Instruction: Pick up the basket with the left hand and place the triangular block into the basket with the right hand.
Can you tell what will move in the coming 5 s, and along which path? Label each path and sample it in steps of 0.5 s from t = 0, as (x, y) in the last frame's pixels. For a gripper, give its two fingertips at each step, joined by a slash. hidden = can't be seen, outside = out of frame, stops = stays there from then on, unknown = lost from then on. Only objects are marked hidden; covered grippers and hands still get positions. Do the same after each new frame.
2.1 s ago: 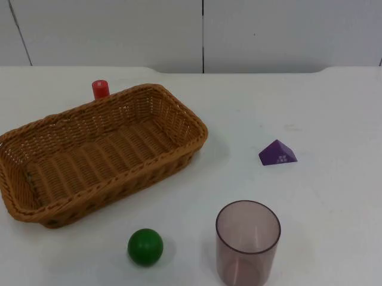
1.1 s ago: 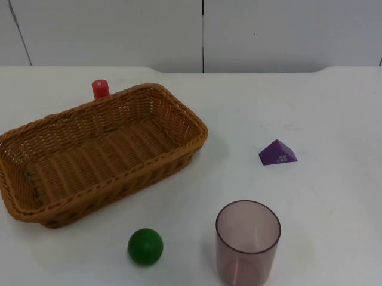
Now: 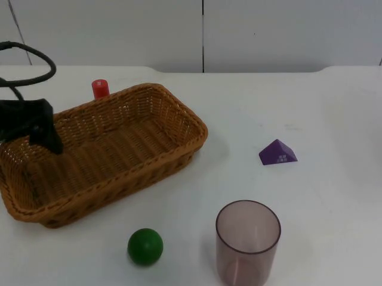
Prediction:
brown wicker basket: (101, 154) (101, 154) (101, 154) (105, 155) (112, 156) (124, 145) (141, 116) (139, 86) (138, 57) stops
robot's left gripper: outside/(52, 149) outside/(34, 153) (4, 200)/(55, 170) (4, 200)/(56, 172) (27, 190)/(35, 186) (37, 196)/(44, 192) (50, 132)/(57, 128) (42, 76)/(48, 72) stops
robot's right gripper: outside outside outside outside outside outside outside outside outside (297, 142)/(313, 114) (285, 157)/(293, 130)

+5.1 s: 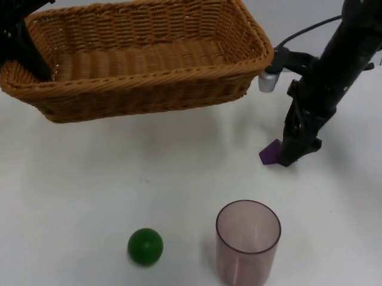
brown wicker basket: (138, 58) (138, 59) (138, 59) (153, 62) (178, 67) (203, 72) (212, 74) (212, 74) (212, 72) (213, 81) (213, 90)
purple triangular block: (278, 153) (282, 151) (286, 149) (279, 119) (264, 69) (249, 20) (244, 32) (246, 84) (242, 85) (241, 93) (240, 101)
robot's left gripper: (41, 78)/(48, 74) (41, 79)/(48, 75) (41, 80)/(48, 76) (42, 84)/(49, 80) (94, 86)/(101, 83) (107, 86)/(114, 83) (107, 86)/(114, 83) (107, 86)/(114, 82) (107, 84)/(114, 81) stops
robot's right gripper: (285, 160)/(293, 133) (276, 171)/(283, 144) (283, 163)/(286, 154) (320, 121)/(330, 115) outside outside (235, 72)/(251, 64) (233, 82)/(251, 74) (213, 81)/(260, 61) outside outside

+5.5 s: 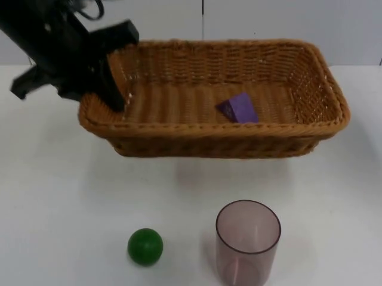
brown wicker basket: (214, 99) (227, 130) (228, 150) (229, 148) (229, 150) (229, 152) stops
purple triangular block: (239, 110) (247, 142) (248, 162) (249, 160) (248, 162) (248, 164) stops
robot's left gripper: (117, 109)/(124, 106) (137, 140)/(143, 137) (143, 157)/(149, 155) (145, 155)/(151, 153) (146, 152)/(152, 150) (146, 160)/(152, 158) (130, 161)/(174, 144) (84, 102)/(135, 94) outside outside outside

